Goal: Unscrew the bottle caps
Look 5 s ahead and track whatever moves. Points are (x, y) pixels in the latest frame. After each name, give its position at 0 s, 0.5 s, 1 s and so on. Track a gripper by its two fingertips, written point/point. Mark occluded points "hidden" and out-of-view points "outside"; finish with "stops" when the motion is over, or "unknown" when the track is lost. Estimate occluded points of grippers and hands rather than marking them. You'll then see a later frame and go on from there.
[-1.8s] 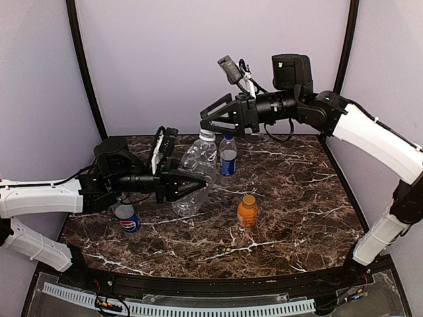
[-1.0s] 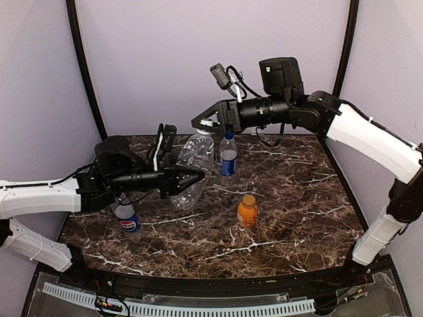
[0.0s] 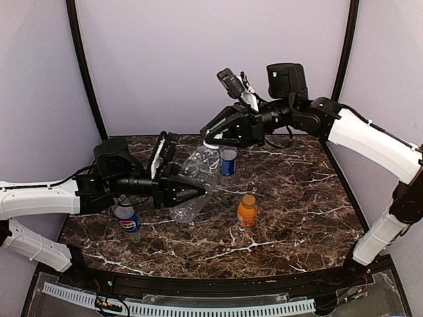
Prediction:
clear unlabeled plastic bottle: (196, 182) (187, 181) (170, 164) (155, 151) (151, 147) (154, 147) (159, 150) (168, 153) (179, 158) (187, 165) (222, 158)
white bottle cap: (213, 139) (224, 131) (232, 157) (201, 187) (187, 192) (185, 197) stops
robot's left gripper: (204, 182)/(203, 189) (202, 189)/(198, 198) (178, 163)/(179, 172) (158, 150)/(164, 154) (156, 147)/(162, 151) (159, 147)/(166, 151) (163, 149)/(170, 154) (171, 152)/(178, 158) (184, 156)/(191, 162) (187, 163)/(193, 170) (181, 156)/(197, 172)
robot's right gripper: (207, 138)/(203, 133) (218, 127)/(213, 122) (231, 151)/(234, 148) (192, 189)/(196, 185) (182, 193)/(186, 189) (182, 200)/(190, 193) (184, 181)/(197, 169) (206, 134)/(214, 122) (190, 120)/(200, 113) (187, 131)/(191, 129) (201, 131)/(206, 128)

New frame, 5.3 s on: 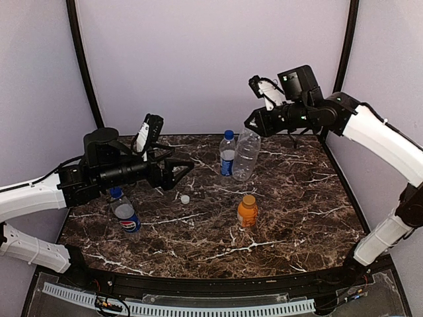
clear unlabeled plastic bottle: (247, 153) (257, 161) stops
Pepsi bottle with blue cap: (228, 155) (228, 155) (228, 155) (228, 155) (228, 155) (228, 155) (225, 154) (210, 154) (201, 153) (209, 145) (211, 143)
robot's left gripper: (174, 150)/(193, 164) (173, 150)/(192, 164) (172, 150)/(192, 164) (172, 150)/(191, 163) (171, 151)/(191, 164) (170, 152)/(190, 164) (168, 151)/(188, 163) (168, 151)/(188, 163) (165, 151)/(186, 162) stops
robot's right gripper: (247, 123)/(254, 121) (255, 138)/(262, 135) (252, 143)/(259, 141) (252, 146)/(263, 142) (250, 139)/(268, 132) (232, 124)/(251, 117) (224, 142)/(235, 137) (224, 139)/(228, 137) (205, 143)/(222, 133) (194, 151)/(211, 140) (200, 151)/(218, 141)

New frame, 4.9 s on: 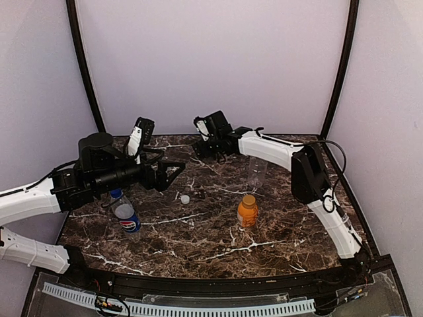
Pepsi bottle with blue cap: (210, 143) (212, 143) (215, 143) (220, 140) stops
robot's left gripper: (163, 153)/(184, 165) (164, 154)/(185, 166) (165, 155)/(185, 166) (165, 155)/(186, 167) (166, 157)/(187, 168) (167, 157)/(187, 169) (166, 157)/(188, 169) (167, 158)/(188, 170) (168, 161)/(190, 173) stops
robot's right gripper: (197, 150)/(215, 140) (207, 148)/(225, 139) (210, 148)/(227, 140) (212, 138)/(230, 130) (217, 140)/(234, 133) (219, 139)/(236, 132) (220, 131)/(237, 125) (228, 128)/(244, 124) (229, 137)/(243, 134) (229, 140)/(243, 139) (230, 147)/(243, 148)

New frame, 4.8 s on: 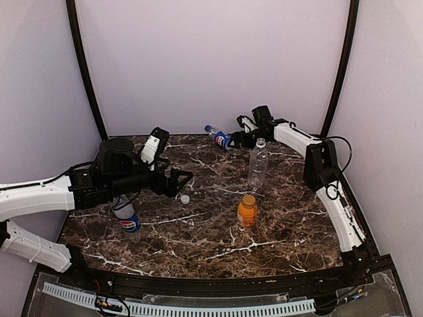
Pepsi bottle with blue cap: (223, 139) (222, 139) (210, 132) stops
robot's left gripper: (170, 163)/(191, 175) (169, 163)/(191, 175) (169, 163)/(191, 175) (168, 162)/(190, 174) (175, 148)/(199, 154) (190, 139)/(210, 139) (184, 133)/(201, 130) (177, 128)/(192, 123) (173, 127)/(184, 120) (174, 134)/(184, 125) (176, 134)/(183, 123)
robot's right gripper: (229, 145)/(243, 145) (231, 148)/(241, 148) (233, 150)/(240, 150) (232, 142)/(242, 143) (233, 136)/(246, 136) (237, 120)/(252, 121) (237, 125)/(252, 126) (236, 127)/(251, 128) (233, 128)/(248, 131) (233, 127)/(245, 134) (237, 120)/(244, 132)

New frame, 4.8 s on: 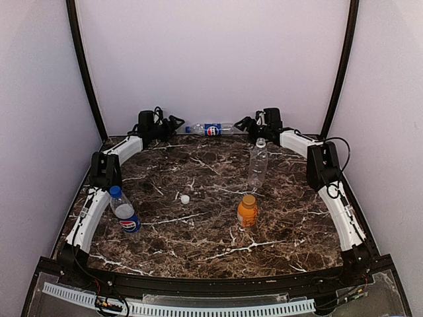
robot's left gripper: (176, 133)/(183, 122) (178, 134)/(184, 122) (185, 136)/(191, 125) (188, 137)/(194, 126) (185, 136)/(191, 128) (160, 109)/(168, 101) (149, 95)/(163, 88) (150, 105)/(166, 100) (150, 106)/(167, 102) stops
robot's right gripper: (236, 125)/(246, 136) (237, 121)/(243, 134) (238, 122)/(242, 136) (239, 120)/(242, 134) (240, 121)/(243, 134) (259, 101)/(264, 115) (250, 85)/(267, 92) (250, 134)/(269, 128) (255, 147)/(270, 141) (254, 147)/(266, 143) (256, 149)/(264, 146)

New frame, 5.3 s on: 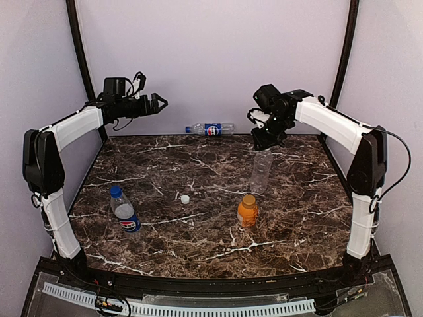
clear unlabeled plastic bottle: (261, 168) (258, 155) (244, 129) (241, 127) (236, 127) (229, 127) (215, 126) (203, 126) (202, 127) (202, 129) (202, 132)
Pepsi bottle with blue cap: (211, 129) (211, 129) (211, 129) (211, 129) (206, 130) (196, 130) (181, 130) (170, 133) (167, 133) (164, 134) (161, 135)
robot's left gripper: (150, 108)/(167, 104) (151, 108)/(167, 104) (152, 110)/(169, 106) (154, 114)/(171, 111) (154, 115)/(171, 111) (154, 115)/(171, 112) (152, 121)/(169, 118) (146, 139)/(158, 130) (155, 147)/(163, 136) (156, 145)/(163, 132) (156, 145)/(162, 132)
robot's right gripper: (257, 149)/(264, 146) (255, 134)/(263, 132) (246, 110)/(253, 109) (242, 106)/(249, 105) (240, 107)/(247, 106) (234, 111)/(241, 111) (222, 114)/(228, 114) (214, 113)/(220, 112) (212, 113)/(217, 113) (206, 120)/(211, 120) (213, 116)/(218, 116)

